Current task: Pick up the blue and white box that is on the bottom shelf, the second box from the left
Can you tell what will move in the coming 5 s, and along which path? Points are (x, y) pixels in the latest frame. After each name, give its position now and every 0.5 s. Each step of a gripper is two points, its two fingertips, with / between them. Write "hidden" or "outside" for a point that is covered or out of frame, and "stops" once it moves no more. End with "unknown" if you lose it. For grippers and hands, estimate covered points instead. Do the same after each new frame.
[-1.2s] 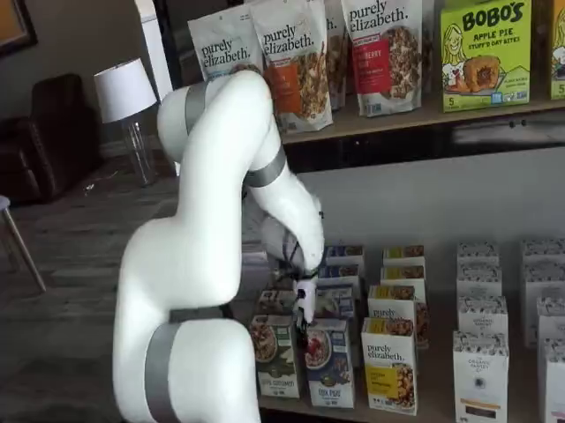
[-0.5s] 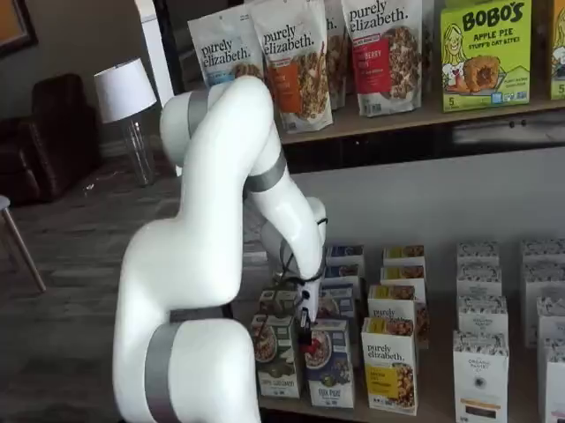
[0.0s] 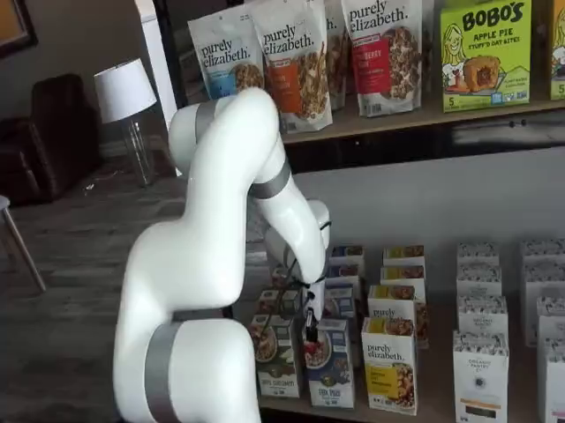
blue and white Flax Plus box: (329, 363) (329, 363) (329, 363) (329, 364) (328, 364) (328, 364) (328, 363) (326, 363) (320, 365) (314, 368) (303, 363)
gripper: (311, 339)/(318, 308) (319, 338)/(324, 308) (323, 343)/(328, 315) (323, 349)/(328, 322) (322, 349)/(326, 327) (321, 349)/(325, 328) (322, 347)/(325, 332) (319, 347)/(322, 331) (314, 349)/(318, 333) (306, 351)/(310, 334) (296, 346)/(300, 329)

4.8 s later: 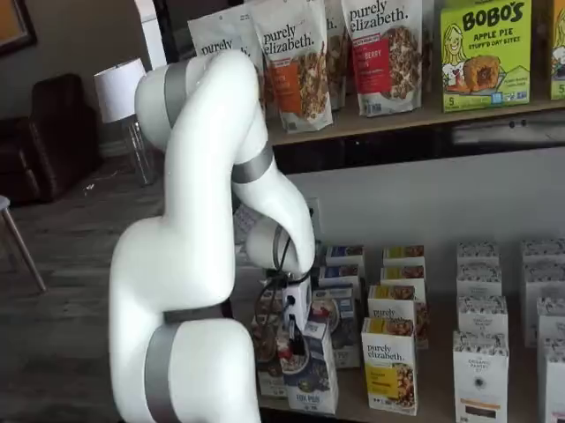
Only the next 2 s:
blue and white Flax Plus box: (308, 367) (295, 357) (287, 342) (283, 325) (279, 313)
gripper: (299, 349)/(303, 331) (287, 339)/(292, 322) (277, 321)/(282, 303) (274, 303)/(280, 285) (270, 290)/(276, 271)

